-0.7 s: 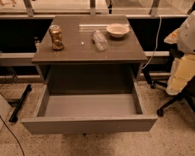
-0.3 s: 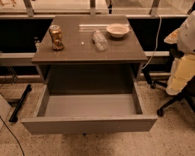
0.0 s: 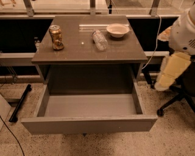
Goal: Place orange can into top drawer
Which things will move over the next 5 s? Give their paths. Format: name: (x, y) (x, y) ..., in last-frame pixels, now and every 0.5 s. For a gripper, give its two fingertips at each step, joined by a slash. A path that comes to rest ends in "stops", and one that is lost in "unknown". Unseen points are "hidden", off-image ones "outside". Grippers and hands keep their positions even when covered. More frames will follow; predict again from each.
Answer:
robot gripper: (159, 88)/(158, 38) (146, 83)/(149, 35) (128, 75)/(133, 31) (106, 65)/(114, 26) (85, 55)/(95, 20) (69, 47)/(79, 22) (54, 39)/(62, 23) (52, 41)/(60, 26) (49, 43)/(59, 29) (48, 43)/(58, 30) (50, 40)/(56, 30)

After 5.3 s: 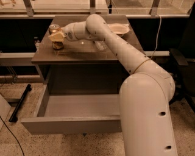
orange can: (56, 37) (59, 36) (62, 43) (65, 54) (66, 75) (71, 86) (72, 89) (74, 92) (78, 94) (81, 95) (82, 97)
robot gripper: (50, 37)/(55, 31) (52, 37)/(58, 30) (54, 44)/(60, 36) (57, 55)/(63, 47) (58, 77)/(65, 67) (64, 89)/(70, 79) (66, 93)/(71, 82) (67, 95)/(72, 84) (73, 97)/(77, 87) (76, 97)/(80, 87) (76, 100)/(83, 86)

